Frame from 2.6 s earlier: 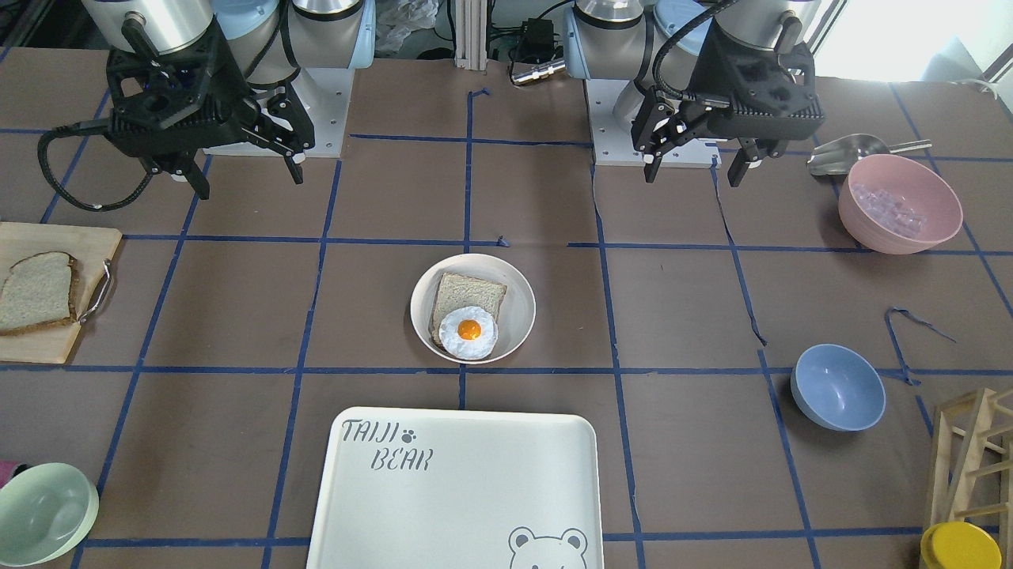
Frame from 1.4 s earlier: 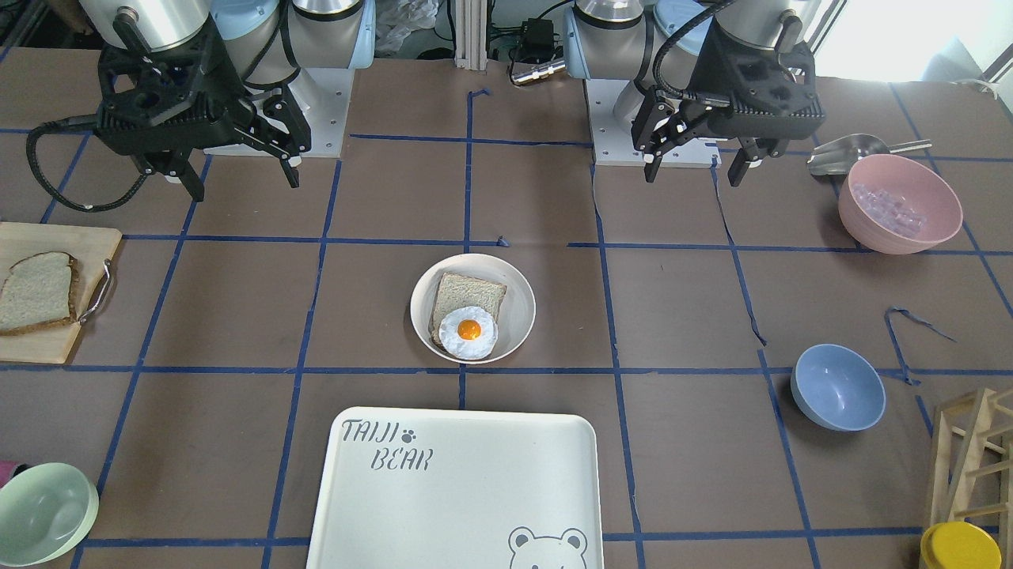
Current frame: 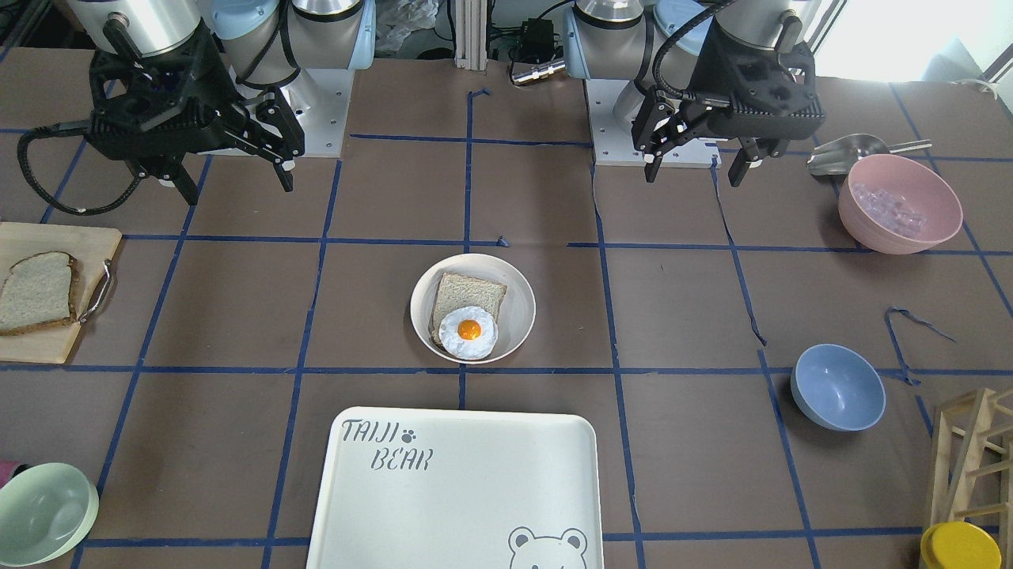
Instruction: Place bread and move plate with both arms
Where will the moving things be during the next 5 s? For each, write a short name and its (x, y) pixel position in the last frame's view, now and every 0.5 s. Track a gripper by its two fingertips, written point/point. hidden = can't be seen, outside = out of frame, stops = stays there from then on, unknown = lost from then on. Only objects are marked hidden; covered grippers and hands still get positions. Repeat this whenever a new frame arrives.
robot's right gripper: (287, 187)/(200, 200) (286, 186)/(200, 199) (280, 188)/(192, 198) (256, 198)/(167, 208) (102, 224)/(16, 231) (11, 260)/outside (0, 295)/outside (7, 302)/outside (19, 301)/outside (16, 299)/outside (11, 295)/outside

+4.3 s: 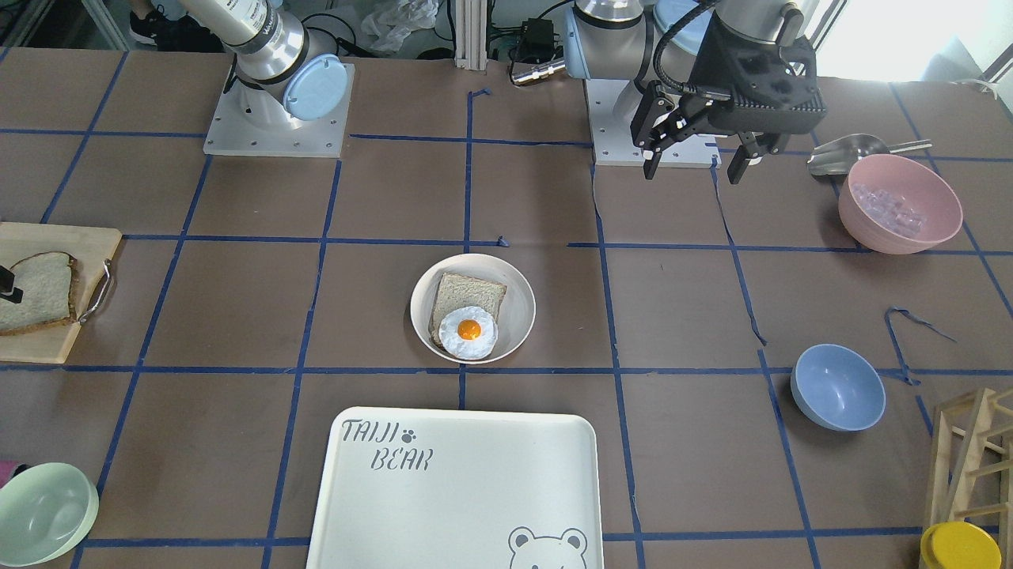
plain bread slice: (35, 292) (35, 292) (35, 292) (34, 292) (31, 291) (35, 290) (80, 293) (126, 296) (191, 299) (305, 298) (420, 297)
robot's right gripper: (18, 300)/outside (13, 297)/outside (15, 294)/outside (17, 297)/outside (7, 298)/(7, 298) outside outside outside (189, 298)/(188, 298) (348, 309)/(348, 309) (415, 280)/(415, 280)

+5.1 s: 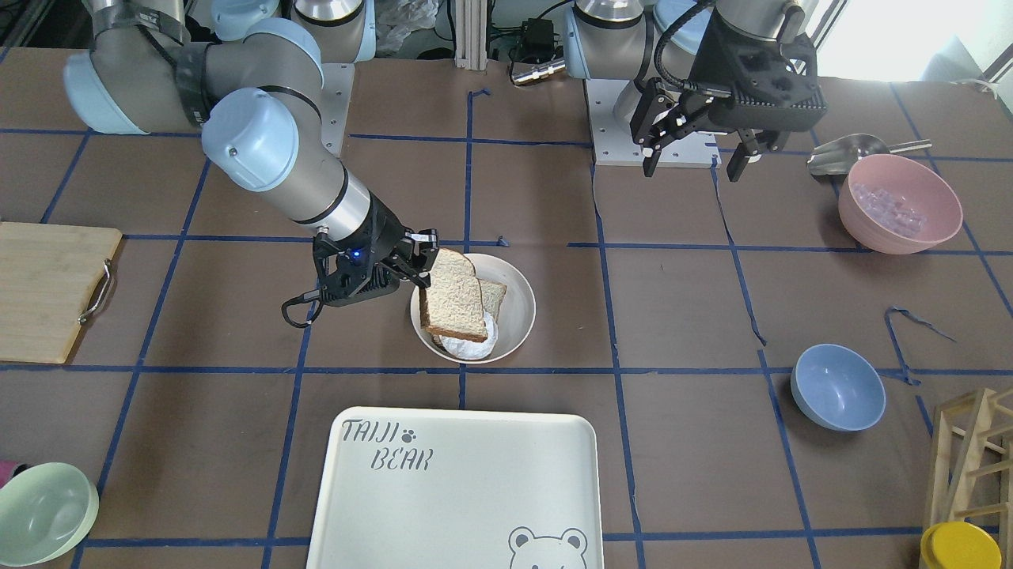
plain bread slice: (453, 297) (462, 299) (471, 301) (467, 308) (464, 311) (464, 311) (465, 310) (467, 308) (469, 307) (463, 322) (458, 350)
round white plate: (472, 308) (472, 308) (472, 308) (472, 308) (472, 308) (472, 308) (473, 307) (474, 306) (475, 305) (469, 321) (465, 349)
bread slice with egg topping: (467, 308) (467, 308) (467, 308) (467, 308) (467, 308) (467, 308) (468, 307) (469, 306) (470, 305) (465, 320) (461, 347)
fried egg: (469, 332) (469, 332) (469, 332) (469, 332) (469, 332) (469, 332) (470, 331) (472, 330) (473, 329) (466, 346) (460, 377)
robot's left gripper: (732, 174)/(655, 171) (733, 173)/(655, 171) (734, 174)/(657, 171) (735, 177)/(657, 175) (733, 176)/(656, 176) (684, 223)/(620, 237) (599, 262)/(549, 282) (565, 267)/(522, 286) (543, 280)/(522, 289) (528, 297)/(524, 299) (524, 310)/(522, 311)
robot's right gripper: (428, 281)/(427, 281) (452, 279)/(451, 279) (449, 287)/(449, 287) (443, 290)/(441, 291) (452, 290)/(419, 301) (408, 294)/(340, 313) (328, 255)/(243, 271) (292, 207)/(199, 217) (279, 207)/(188, 216) (283, 196)/(193, 200) (283, 198)/(195, 200)

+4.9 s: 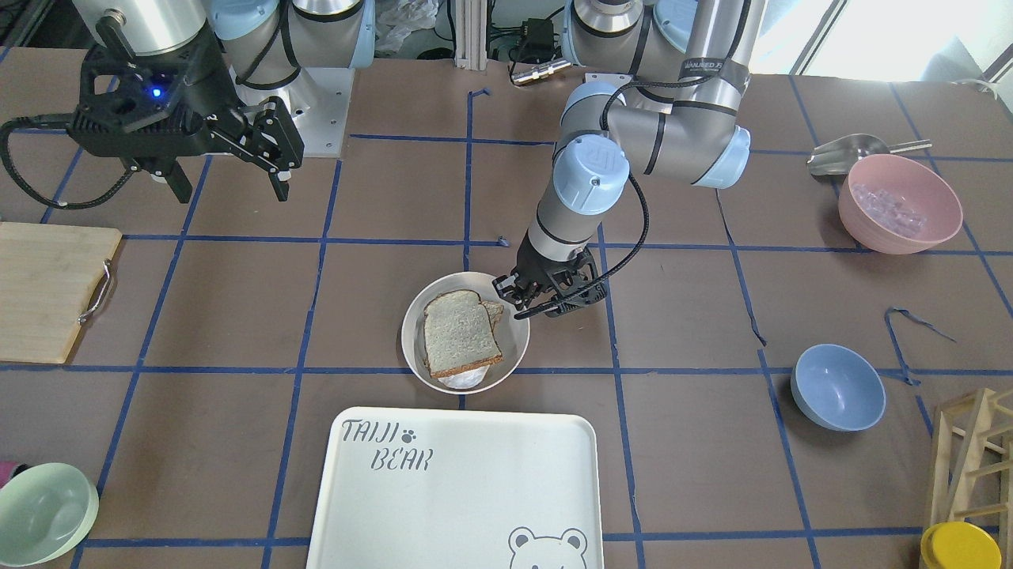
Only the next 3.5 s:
plain bread slice: (459, 333) (454, 391) (449, 448) (447, 486) (446, 499) stops
round white plate: (465, 332) (463, 390) (461, 448) (455, 480) (451, 488) stops
bread slice with egg topping: (462, 330) (459, 387) (455, 444) (448, 477) (445, 487) stops
fried egg: (461, 359) (457, 422) (454, 486) (455, 517) stops
robot's left gripper: (524, 308)/(522, 309) (534, 343)/(532, 343) (533, 417)/(530, 418) (530, 442)/(524, 446) (556, 421)/(518, 439) (604, 284)/(541, 301) (670, 182)/(596, 181) (706, 174)/(630, 170)

